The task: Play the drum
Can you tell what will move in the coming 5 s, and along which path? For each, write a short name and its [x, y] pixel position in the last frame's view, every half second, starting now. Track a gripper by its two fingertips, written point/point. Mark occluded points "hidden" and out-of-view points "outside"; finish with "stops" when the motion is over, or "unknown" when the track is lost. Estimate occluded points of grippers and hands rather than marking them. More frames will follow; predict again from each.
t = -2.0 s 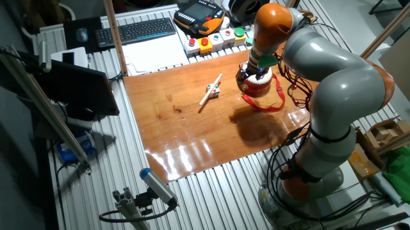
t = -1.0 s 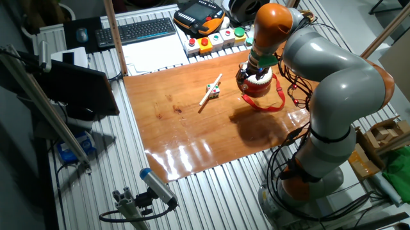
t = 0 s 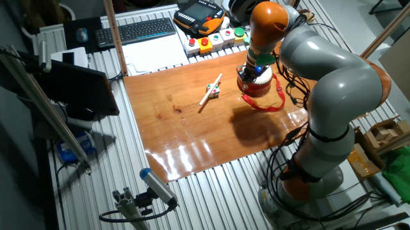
robot gripper: [243, 85]/[256, 84] [242, 85]/[255, 85] [238, 87]/[250, 88] [233, 87]/[246, 89] [228, 87]/[241, 89] [227, 87]/[239, 89] [226, 88]/[239, 90] [226, 88]/[239, 90] [227, 89]/[239, 91] [225, 88]/[238, 90] [218, 87]/[231, 90]

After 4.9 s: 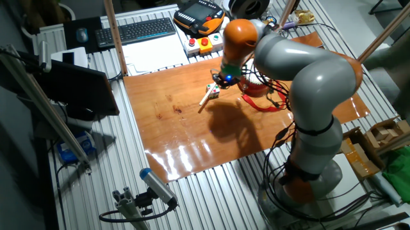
robot gripper: [220, 87]/[233, 89] [212, 87]/[225, 91] [209, 87]/[220, 92] [207, 87]/[218, 94] [207, 88]/[217, 95] [206, 89]/[216, 97] stops

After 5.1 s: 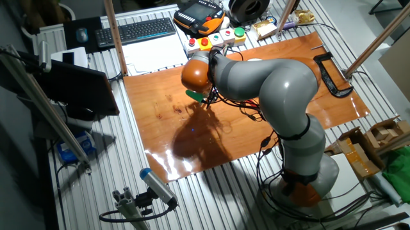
wooden drumstick: [211, 89] [211, 89] [211, 89] [211, 89] [211, 90] [213, 89] [218, 84] [224, 79] [229, 77] stops
robot gripper: [204, 91]/[214, 99] [204, 91]/[214, 99] [204, 91]/[214, 99] [204, 92]/[213, 99] [206, 93]/[212, 97] [209, 92]/[212, 94] [214, 86]/[217, 88] [219, 81]/[222, 83] [224, 80]/[226, 82] stops

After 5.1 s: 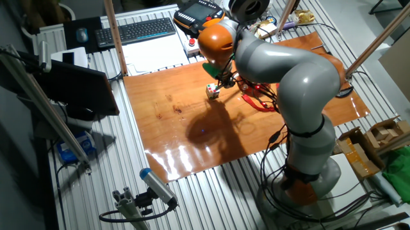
wooden drumstick: [230, 77] [231, 77] [232, 76] [237, 75] [241, 74] stops
robot gripper: [225, 80]/[227, 82] [226, 79]/[228, 81] [227, 79]/[230, 81] [232, 77]/[235, 78] [236, 76]/[238, 78] stops

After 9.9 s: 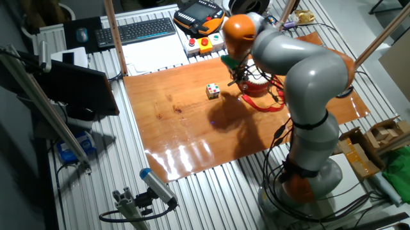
wooden drumstick: [242, 74] [242, 73] [235, 75] [229, 78] [227, 82] [227, 86] [227, 87] [227, 89] [226, 91] [223, 95] [223, 95]
robot gripper: [236, 77]/[239, 79] [236, 75]/[239, 77] [230, 78]/[233, 80] [224, 80]/[227, 82] [224, 86]/[226, 87] [224, 89]/[227, 91] [224, 91]/[227, 92] [224, 93]/[227, 94] [223, 94]/[227, 96] [219, 94]/[230, 97] [222, 89]/[235, 93]

